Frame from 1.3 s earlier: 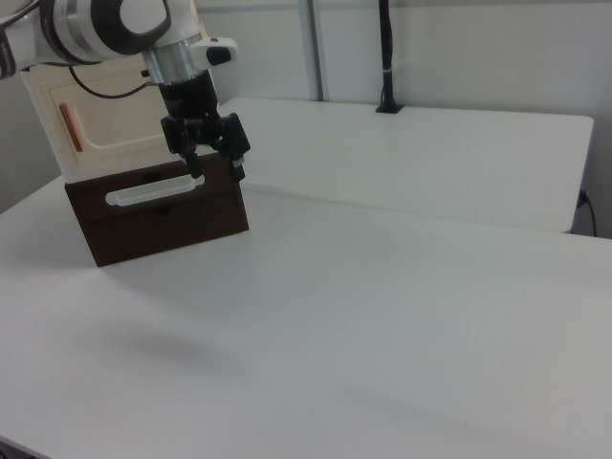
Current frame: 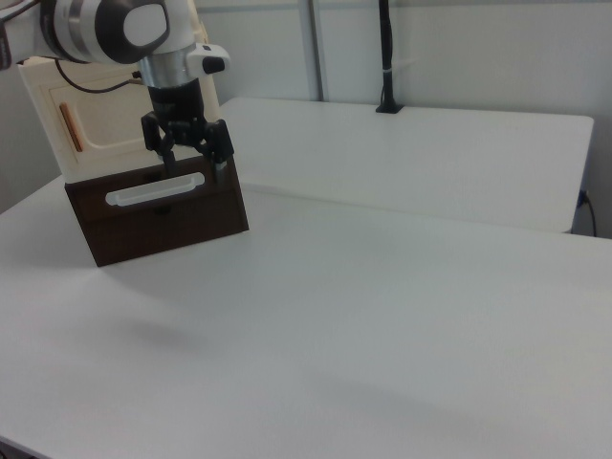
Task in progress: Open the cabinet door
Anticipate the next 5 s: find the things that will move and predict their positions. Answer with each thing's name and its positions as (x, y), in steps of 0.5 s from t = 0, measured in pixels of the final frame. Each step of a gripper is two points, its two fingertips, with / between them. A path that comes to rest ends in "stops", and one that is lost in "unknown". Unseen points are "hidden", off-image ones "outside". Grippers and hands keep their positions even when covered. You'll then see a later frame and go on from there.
gripper: (218, 181)/(176, 174) (164, 138)/(120, 137) (105, 118)/(58, 123) (91, 122)/(46, 129) (84, 124)/(55, 132) (76, 127)/(53, 131) (77, 125)/(62, 128) (75, 127)/(68, 128) (96, 148)/(76, 149) (102, 113)/(48, 117) (59, 80)/(7, 88)

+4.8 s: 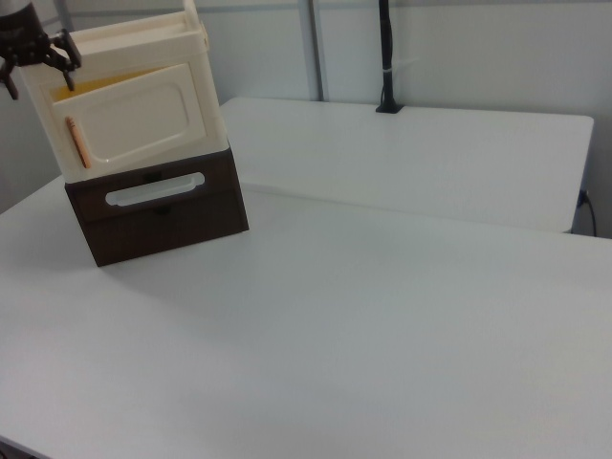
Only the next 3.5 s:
cream cabinet door with orange handle: (133, 120) (134, 121) (136, 122) (184, 122) (217, 122) (213, 123) stops
gripper: (71, 89)/(18, 96) (56, 87)/(4, 96) (70, 113)/(20, 120) (127, 129)/(80, 131) (172, 141)/(127, 139) (193, 160)/(150, 158) (211, 171)/(167, 172) (239, 178)/(198, 175)

